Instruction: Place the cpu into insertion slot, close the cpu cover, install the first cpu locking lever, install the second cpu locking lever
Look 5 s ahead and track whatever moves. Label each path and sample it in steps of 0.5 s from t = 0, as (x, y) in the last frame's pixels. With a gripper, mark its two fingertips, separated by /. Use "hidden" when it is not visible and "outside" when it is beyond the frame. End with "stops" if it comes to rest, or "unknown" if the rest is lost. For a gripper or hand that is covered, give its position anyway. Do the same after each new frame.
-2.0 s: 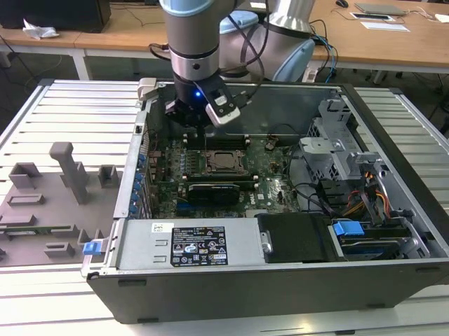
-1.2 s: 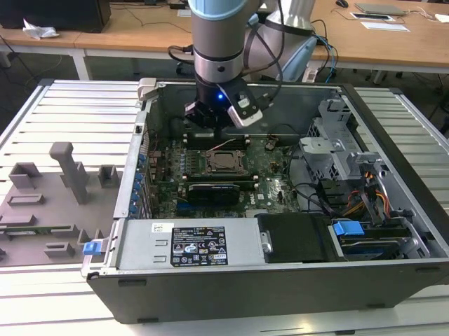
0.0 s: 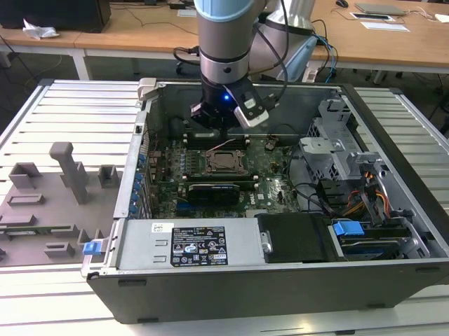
gripper: (224, 138)/(224, 138) (229, 138)/(229, 138) (231, 139)/(231, 139) (230, 143)/(230, 143) stops

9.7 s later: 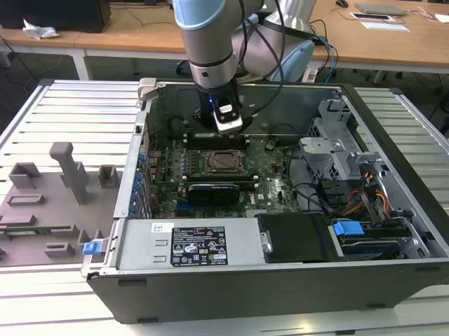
gripper: (229, 144)/(229, 144) (225, 145)/(225, 145) (225, 147)/(225, 147) (225, 152)/(225, 152) (225, 157)/(225, 157) (225, 158)/(225, 158) (225, 157)/(225, 157) (224, 158)/(224, 158) (224, 161)/(223, 161) stops

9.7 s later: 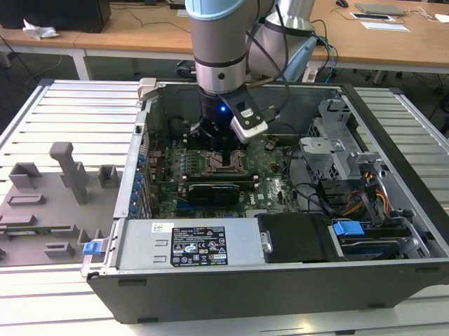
gripper: (227, 163)/(227, 163) (225, 163)/(225, 163) (224, 163)/(223, 163) (222, 164)/(222, 164) (221, 166)/(220, 166) (218, 166)/(217, 166) (216, 167)/(216, 167) (214, 168)/(214, 168) (213, 170)/(213, 170) (212, 170)/(212, 170) (209, 171)/(208, 171)

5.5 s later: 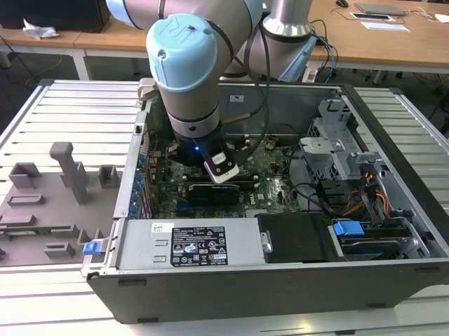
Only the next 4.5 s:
gripper: (208, 171)/(207, 171) (207, 172)/(207, 172) (207, 172)/(206, 172) (205, 172)/(205, 172) (205, 172)/(205, 172) (205, 170)/(205, 170) (206, 170)/(205, 170) (210, 171)/(210, 171) (220, 171)/(219, 171) (225, 168)/(225, 168)

